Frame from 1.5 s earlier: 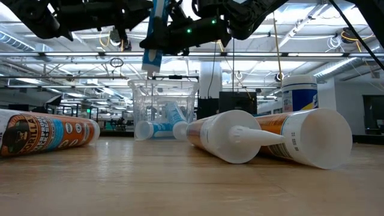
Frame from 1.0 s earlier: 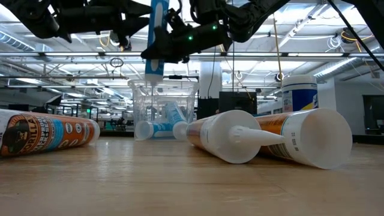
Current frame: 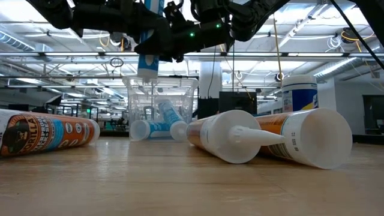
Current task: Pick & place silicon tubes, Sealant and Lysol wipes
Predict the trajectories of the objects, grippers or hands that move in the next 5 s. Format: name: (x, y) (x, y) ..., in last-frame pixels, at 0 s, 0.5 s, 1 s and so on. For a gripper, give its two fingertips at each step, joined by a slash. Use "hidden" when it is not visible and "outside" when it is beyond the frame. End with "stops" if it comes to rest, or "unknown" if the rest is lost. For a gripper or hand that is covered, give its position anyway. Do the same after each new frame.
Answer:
blue and white silicone tube: (151, 37) (152, 53) (152, 69) (152, 85) (157, 96) (158, 105) (156, 111) stops
orange and white sealant tube: (293, 137) (293, 137) (293, 137) (293, 137) (293, 137) (293, 137) (293, 137) (293, 137) (293, 137) (293, 137) (283, 137)
orange and white sealant tube: (223, 136) (223, 136) (223, 136) (223, 136) (223, 136) (223, 136) (223, 136) (223, 136) (223, 136) (223, 136) (175, 136)
robot's left gripper: (171, 28)/(171, 22) (156, 24)/(159, 19) (158, 39)/(163, 33) (163, 78)/(170, 72) (161, 85)/(170, 78) (158, 69)/(168, 59) (154, 46)/(162, 35) (164, 54)/(166, 43) (165, 50)/(166, 42) stops
robot's right gripper: (134, 52)/(141, 57) (169, 61)/(176, 62) (219, 46)/(225, 50) (228, 49)/(233, 53) (228, 54)/(233, 57) (228, 54)/(233, 57) (228, 57)/(233, 60) (228, 55)/(231, 59) (241, 69)/(236, 73) (248, 76)/(247, 87) (240, 138)/(258, 143)

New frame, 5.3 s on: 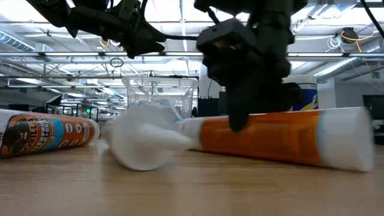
orange and white sealant tube: (276, 137) (293, 137) (294, 137) (276, 102) (263, 77) (260, 73) (256, 77) (256, 88) (262, 88) (273, 86) (275, 89)
orange and white sealant tube: (138, 136) (43, 136) (27, 134) (25, 134) (34, 135) (47, 136) (75, 137) (115, 137) (158, 137) (199, 137) (240, 137)
orange and white sealant tube: (35, 133) hidden hidden hidden hidden hidden (22, 133) (18, 133) stops
blue plastic tray: hidden (257, 128) hidden (257, 128) (257, 128) (257, 128) (257, 128) (257, 128) (261, 128) (269, 128) (273, 128)
robot's right gripper: (275, 168)/(292, 167) (295, 199)/(315, 198) (299, 196)/(314, 194) (251, 106)/(262, 114) (236, 64)/(244, 68) (251, 70)/(261, 74) (246, 76)/(255, 76) (246, 92)/(255, 94) (245, 91)/(254, 93) (261, 90)/(272, 89) (266, 87)/(278, 86)

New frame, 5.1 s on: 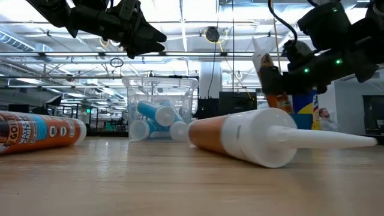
orange and white sealant tube: (273, 91) (261, 97) (255, 102) (257, 106) (257, 121) (257, 124) stops
orange and white sealant tube: (248, 137) (282, 136) (313, 136) (336, 136) (350, 136) (355, 136) (357, 136) (358, 136) (353, 136) (349, 136) (345, 136)
orange and white sealant tube: (18, 133) (27, 133) (33, 133) stops
robot's right gripper: (262, 89)/(273, 89) (246, 99)/(255, 105) (243, 97)/(252, 103) (246, 109)/(257, 114) (246, 109)/(258, 114) (234, 86)/(243, 94) (234, 63)/(240, 72) (324, 93)/(338, 98) (344, 135)/(361, 136) outside (343, 163)/(352, 158)

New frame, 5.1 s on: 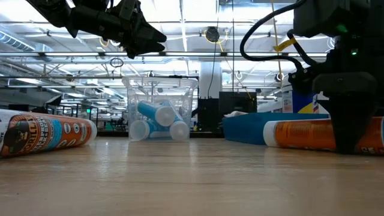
robot's right gripper: (344, 163)/(352, 158) (339, 162)/(348, 157) (339, 162)/(347, 157) (339, 162)/(347, 157) (339, 162)/(347, 157) (339, 163)/(347, 157) (339, 163)/(347, 157) (340, 162)/(346, 158) stops

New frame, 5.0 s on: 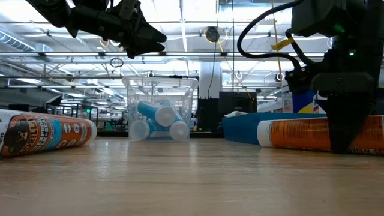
orange and white sealant tube: (342, 134) (342, 134) (333, 123) (323, 111) (306, 83) (276, 32) (260, 30) (254, 53) (264, 89) (263, 106) (260, 116)
robot's right gripper: (339, 162)/(344, 158) (339, 162)/(344, 158) (339, 162)/(344, 158) (336, 159)/(341, 156) (279, 84)/(281, 98) (244, 18)/(238, 41) (238, 23)/(235, 39) (234, 39)/(238, 49) (249, 88)/(257, 94) (249, 112)/(258, 115) (248, 116)/(259, 120)

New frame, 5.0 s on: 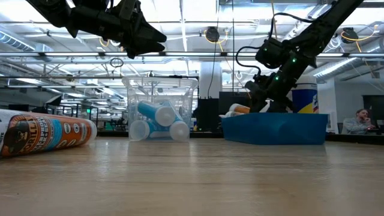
orange and white sealant tube: (34, 133) (34, 133) (34, 133) (34, 133) (34, 133) (34, 133) (53, 132) (73, 132) (98, 116) (123, 79) (137, 57)
robot's left gripper: (165, 48)/(167, 40) (166, 48)/(167, 40) (166, 48)/(167, 40) (166, 48)/(167, 37) (124, 28)/(121, 5) (38, 90)/(60, 80) (8, 143)/(35, 144) (58, 159)/(78, 163) (105, 118)/(107, 117) (127, 56)/(123, 53) (147, 73)/(143, 67)
robot's right gripper: (248, 116)/(259, 120) (245, 81)/(254, 90) outside/(259, 20) (291, 28)/(279, 41) (286, 46)/(279, 54) (282, 50)/(278, 56) stops

